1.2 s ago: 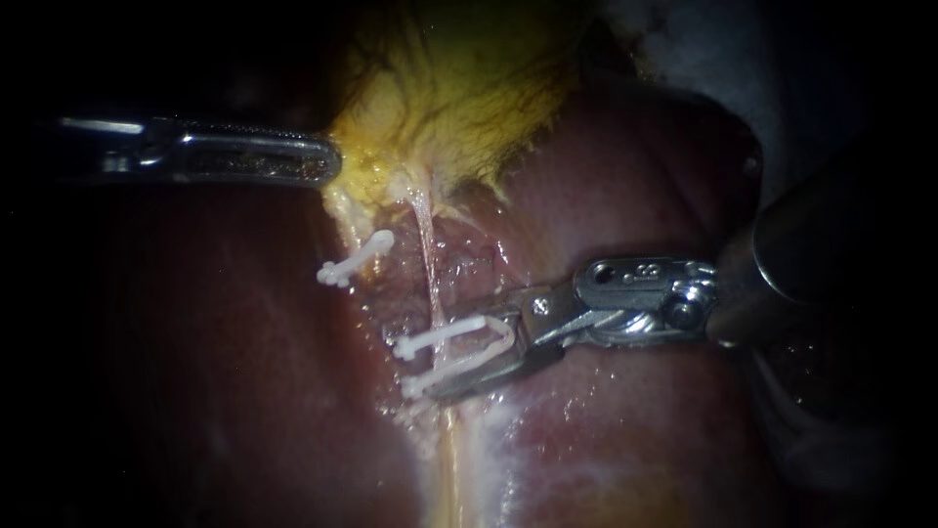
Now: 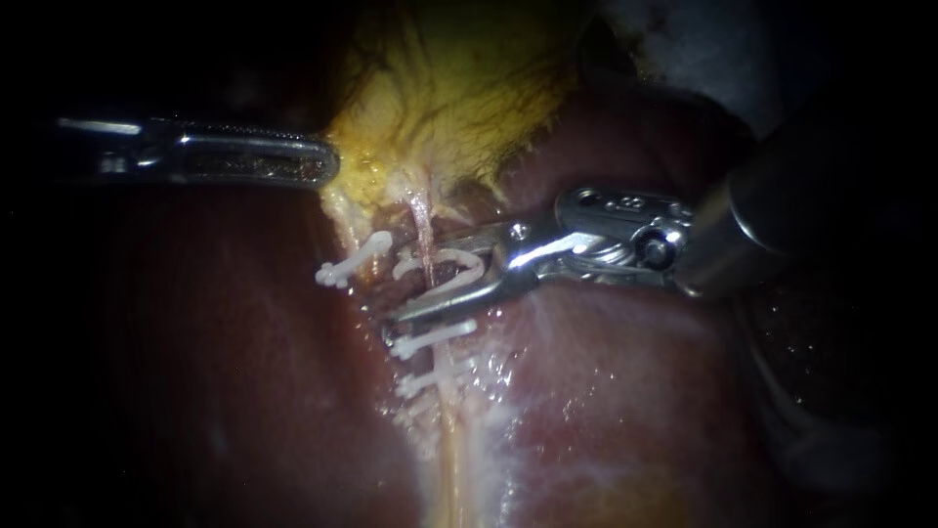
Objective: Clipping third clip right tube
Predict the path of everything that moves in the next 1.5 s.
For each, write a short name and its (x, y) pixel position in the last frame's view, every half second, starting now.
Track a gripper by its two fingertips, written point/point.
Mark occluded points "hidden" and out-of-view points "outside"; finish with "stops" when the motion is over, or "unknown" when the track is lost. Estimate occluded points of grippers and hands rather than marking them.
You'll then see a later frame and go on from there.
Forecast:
white surgical clip: (437, 279) (425, 280) (416, 267) (410, 257)
right gripper: (384, 326)/(402, 260) (383, 324)/(383, 264) (368, 305)/(369, 268) (359, 286)/(361, 264)

